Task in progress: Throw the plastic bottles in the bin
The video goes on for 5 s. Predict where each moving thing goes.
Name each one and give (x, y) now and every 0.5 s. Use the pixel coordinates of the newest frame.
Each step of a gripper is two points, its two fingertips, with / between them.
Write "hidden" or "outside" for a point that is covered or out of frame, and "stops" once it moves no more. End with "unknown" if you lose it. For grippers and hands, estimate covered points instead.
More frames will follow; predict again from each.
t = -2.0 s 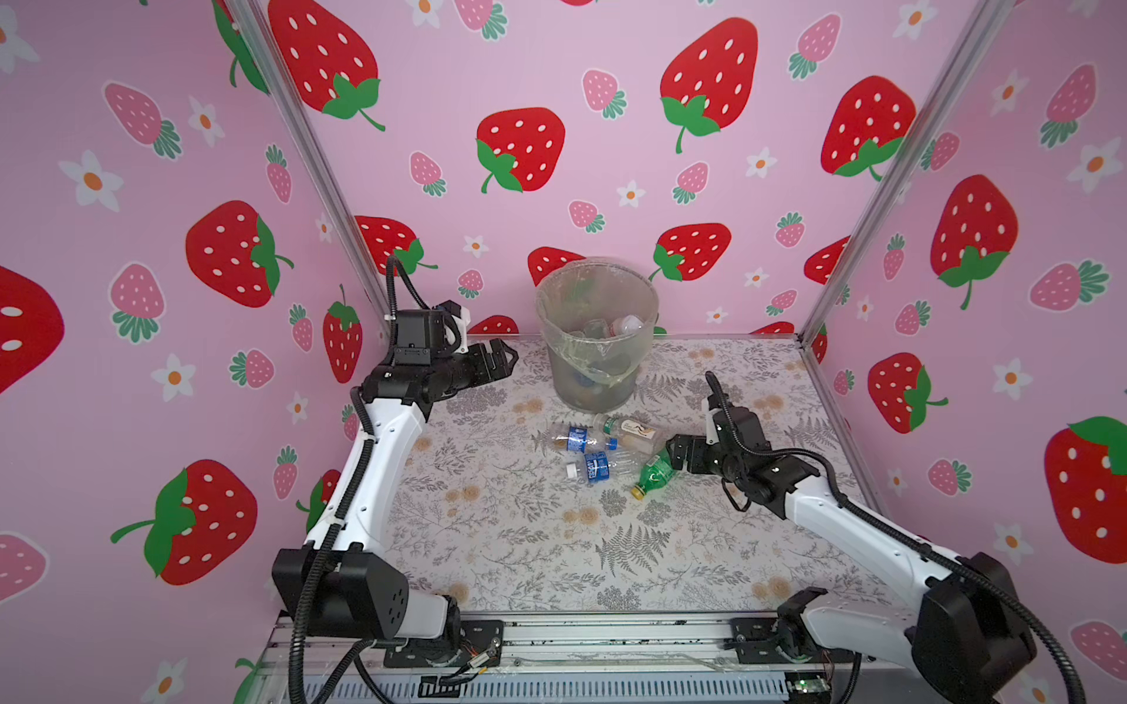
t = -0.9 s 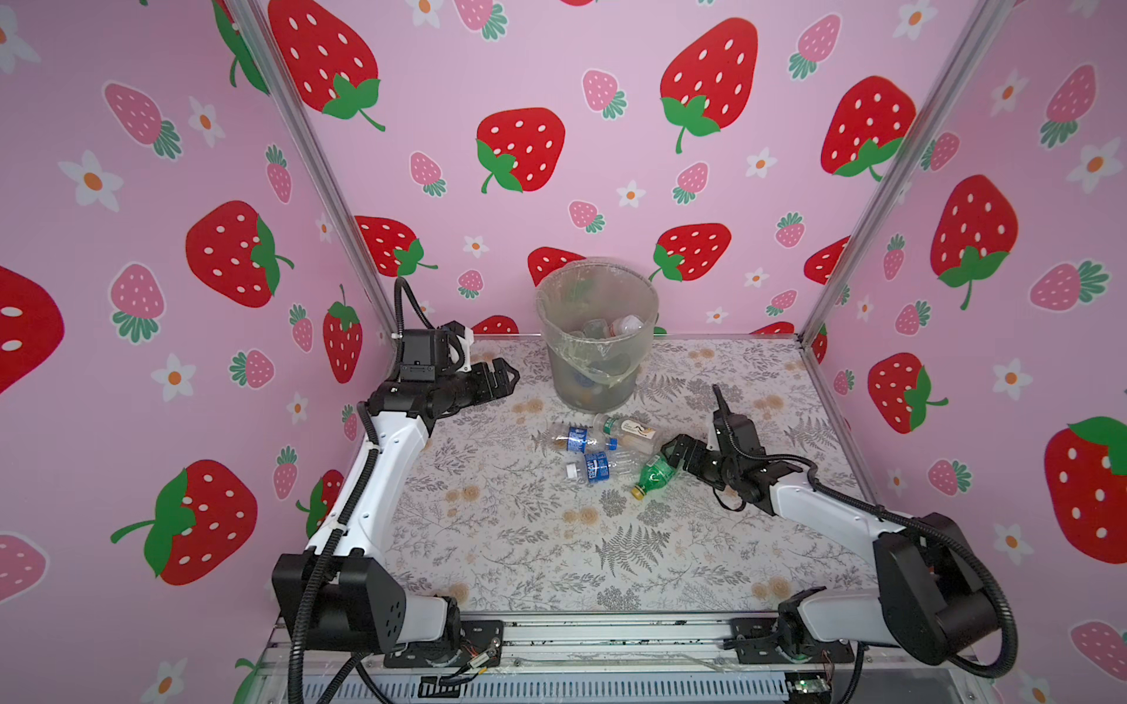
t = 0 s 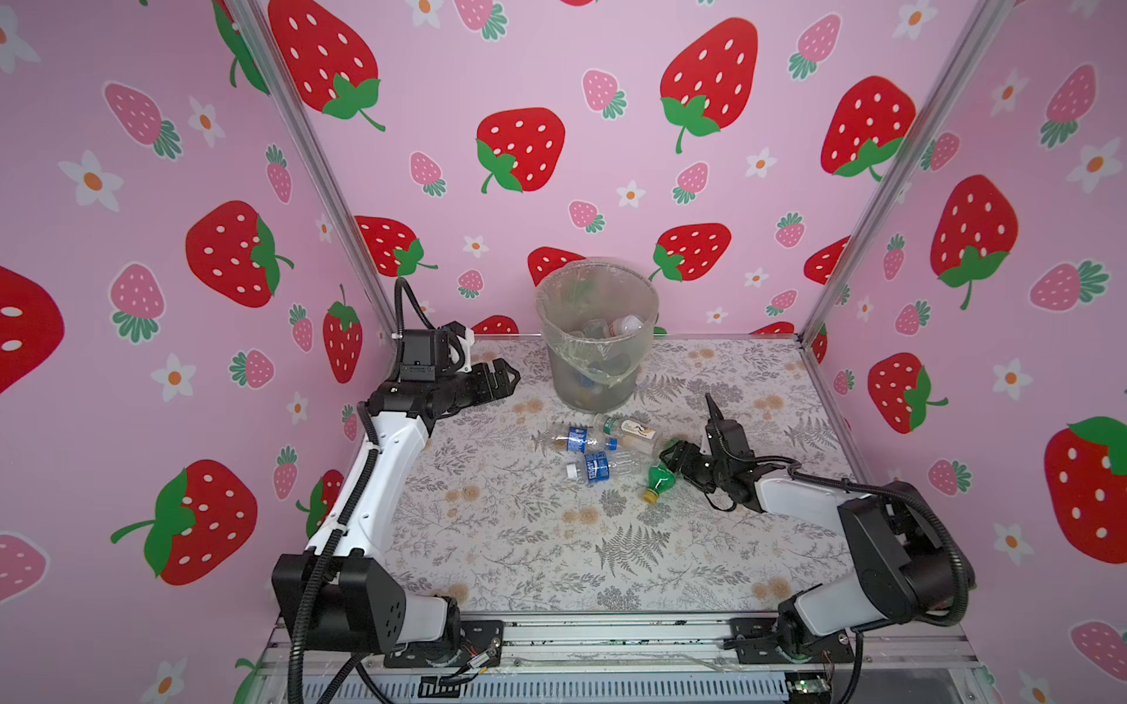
green bottle with yellow cap: (662, 477) (666, 479) (673, 470) (688, 453) (709, 429) (717, 391) (698, 339) (629, 322) (587, 327) stops
robot's right gripper: (662, 452)/(680, 467) (659, 450)/(678, 465) (667, 442)/(683, 454) (680, 434)/(699, 443) (701, 408)/(724, 414) (710, 380)/(736, 383) (701, 359)/(728, 358) (610, 229)/(646, 225) (616, 283)/(654, 278) (655, 333)/(696, 328) (680, 385)/(721, 385)

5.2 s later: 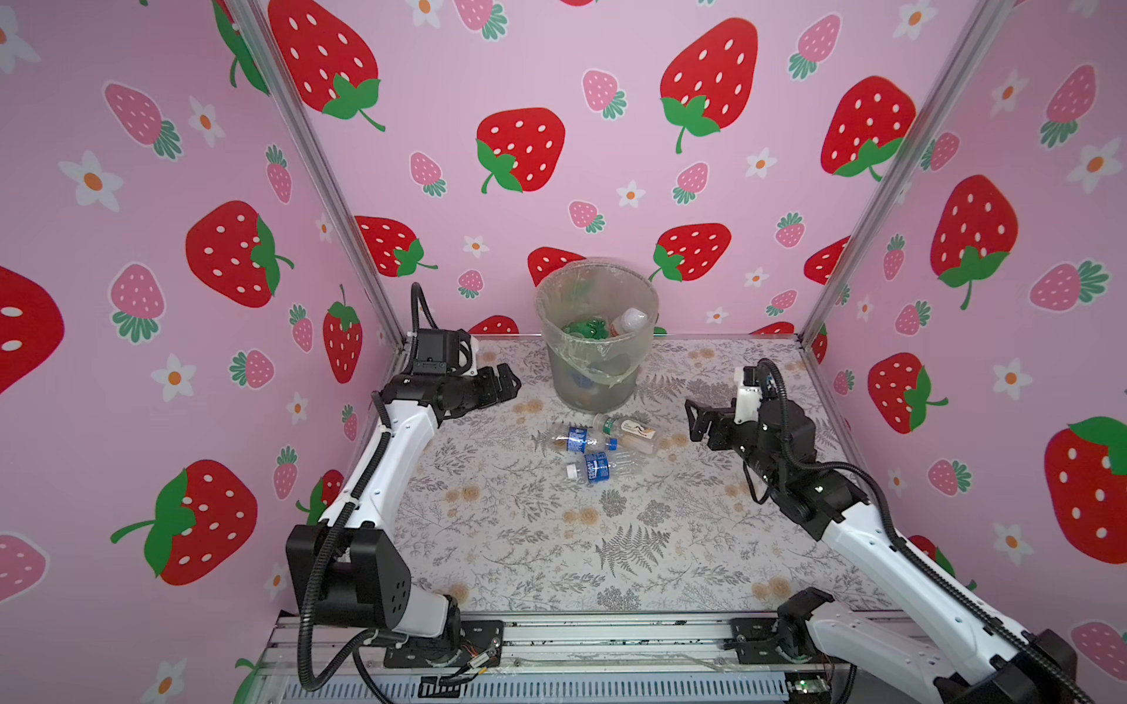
robot's left gripper: (482, 397)/(520, 384) (524, 409)/(563, 413) (577, 440)/(611, 465) (590, 450)/(620, 482) (593, 447)/(619, 482) (593, 458)/(614, 489) (596, 460)/(616, 488) (593, 469)/(614, 494) (593, 474)/(611, 494) (594, 474)/(612, 492) (598, 455)/(618, 472)
robot's right gripper: (689, 400)/(731, 401) (690, 415)/(732, 416) (686, 425)/(727, 427) (688, 430)/(728, 432) (686, 431)/(725, 433) (685, 433)/(724, 436) stops

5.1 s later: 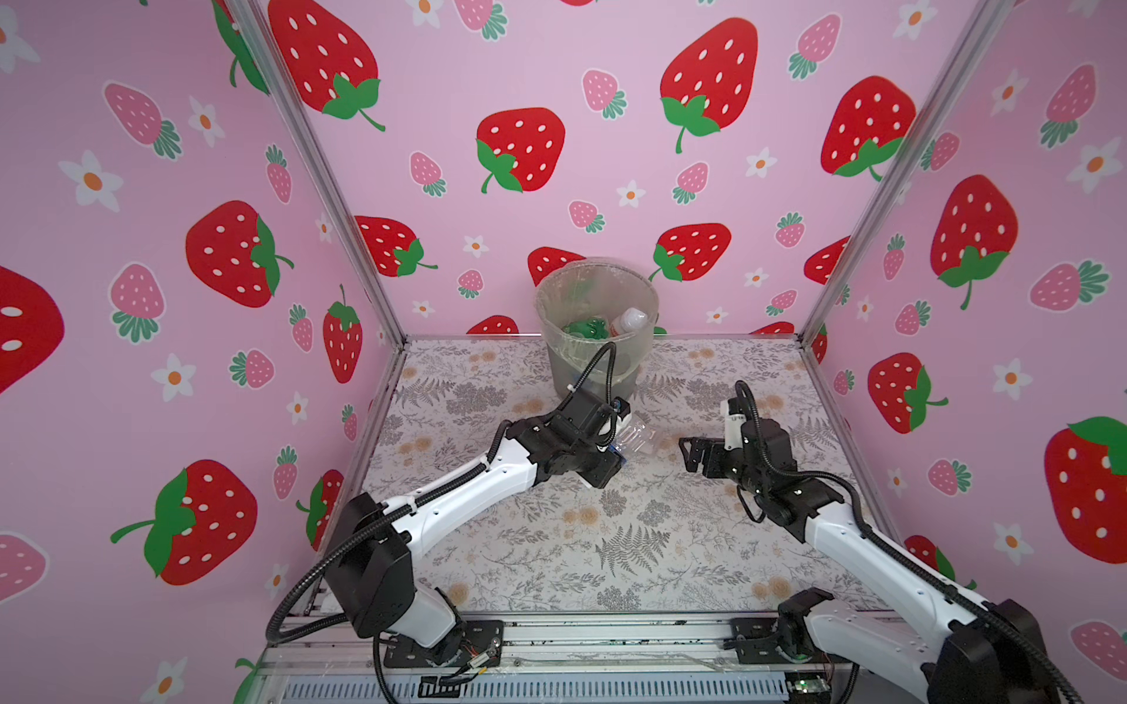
blue-label bottle with white cap: (615, 447) (595, 426) (555, 411) (532, 414) (534, 372) (578, 299) (616, 321) stops
robot's left gripper: (598, 452)/(618, 469) (582, 440)/(604, 453) (542, 425)/(566, 432) (514, 435)/(537, 438) (520, 396)/(544, 397) (566, 265)/(605, 260) (535, 289)/(579, 287) (474, 349)/(518, 342) (472, 389)/(513, 381) stops
robot's right gripper: (682, 438)/(719, 442) (681, 438)/(719, 442) (682, 437)/(719, 442) (680, 439)/(717, 445) (678, 442)/(715, 447) (680, 437)/(717, 442) (682, 435)/(720, 440) (682, 434)/(721, 438) (680, 433)/(720, 432) (668, 427)/(706, 416) (643, 443)/(671, 420)

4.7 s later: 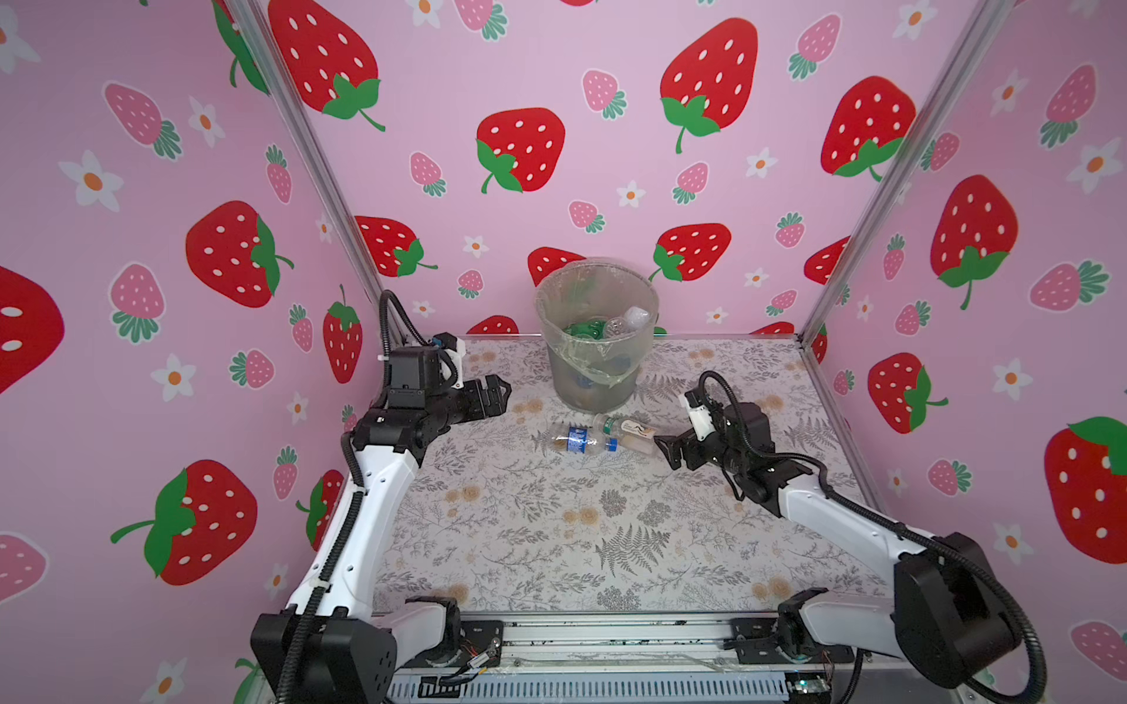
clear bottle with beige label: (636, 431) (636, 431) (636, 431) (636, 431) (636, 431) (636, 431) (636, 431) (637, 433) (644, 434) (659, 433) (676, 418)
robot's right gripper: (655, 435)/(689, 418) (641, 446)/(668, 421) (636, 442)/(661, 416) (632, 439)/(656, 414) (631, 442)/(653, 420) (630, 443)/(648, 425) (631, 441)/(645, 428) (631, 445)/(644, 433) (638, 447)/(652, 435) (651, 455)/(667, 445) (669, 436)/(688, 426)

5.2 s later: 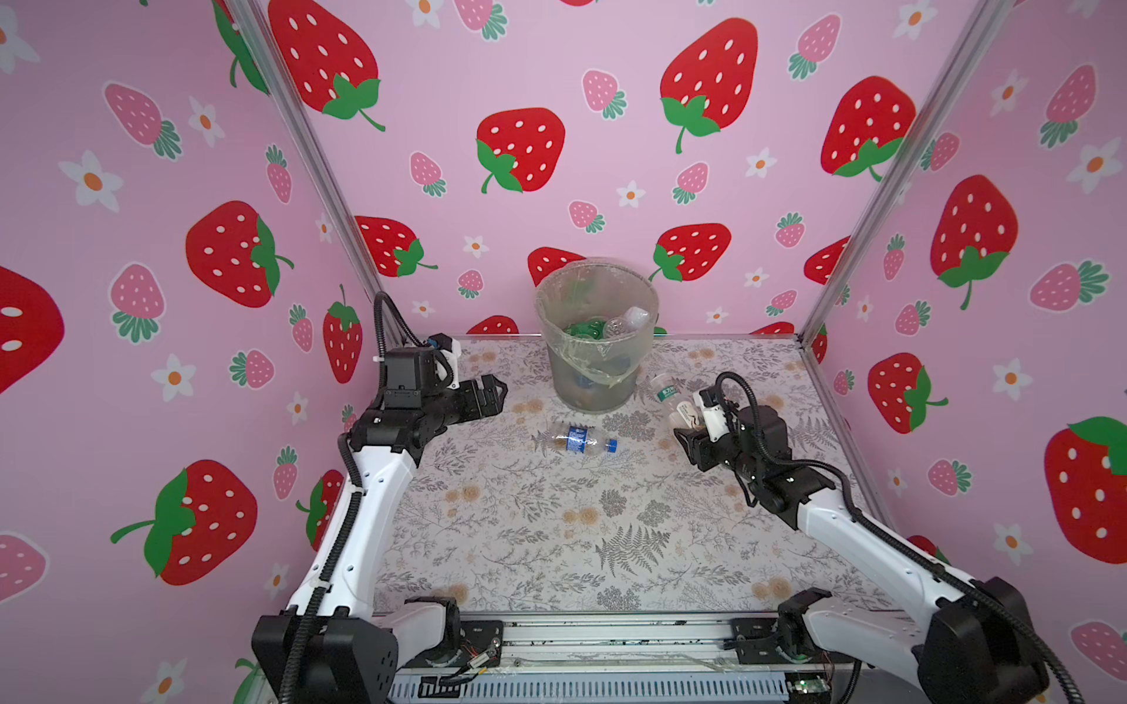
clear bottle with beige label: (683, 412) (689, 395) (696, 378) (648, 353) (600, 327) (581, 317) stops
robot's left gripper: (464, 397)/(506, 388) (462, 398)/(503, 388) (461, 398)/(502, 388) (460, 399)/(501, 388) (456, 399)/(496, 387) (455, 399)/(496, 387) (446, 404)/(487, 387) (430, 412)/(471, 389) (450, 445)/(488, 418) (478, 451)/(515, 424) (511, 444)/(546, 418)
robot's right gripper: (675, 428)/(697, 419) (683, 419)/(705, 410) (688, 401)/(710, 392) (661, 338)/(683, 328) (621, 301)/(656, 289) (651, 336)/(689, 322) (664, 373)/(702, 361) (675, 404)/(714, 395) (677, 429)/(716, 423) (675, 432)/(713, 429) (680, 436)/(719, 434)

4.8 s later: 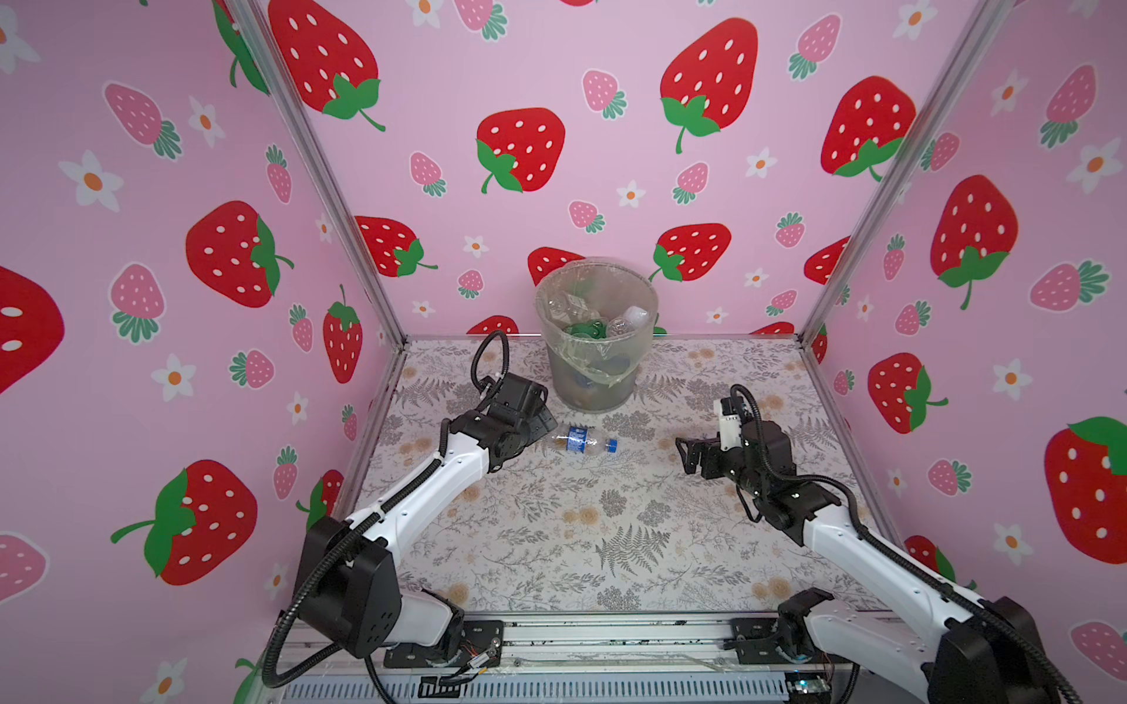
blue-label bottle with blue cap: (583, 440) (583, 440) (583, 440) (583, 440) (582, 443) (578, 448) (575, 449) (560, 439) (543, 424) (535, 400) (529, 389)
robot's left gripper: (505, 441)/(543, 416) (527, 438)/(559, 413) (544, 444)/(569, 422) (548, 447)/(572, 423) (553, 451)/(574, 428) (552, 450)/(570, 431) (549, 446)/(568, 428) (538, 430)/(558, 415) (513, 413)/(535, 399) (508, 371)/(532, 360) (494, 369)/(518, 362)
robot's right gripper: (678, 437)/(716, 434) (682, 442)/(720, 440) (684, 448)/(721, 447) (685, 449)/(723, 447) (685, 449)/(723, 448) (686, 449)/(724, 448) (684, 451)/(722, 450) (683, 452)/(720, 452) (680, 454)/(717, 456) stops

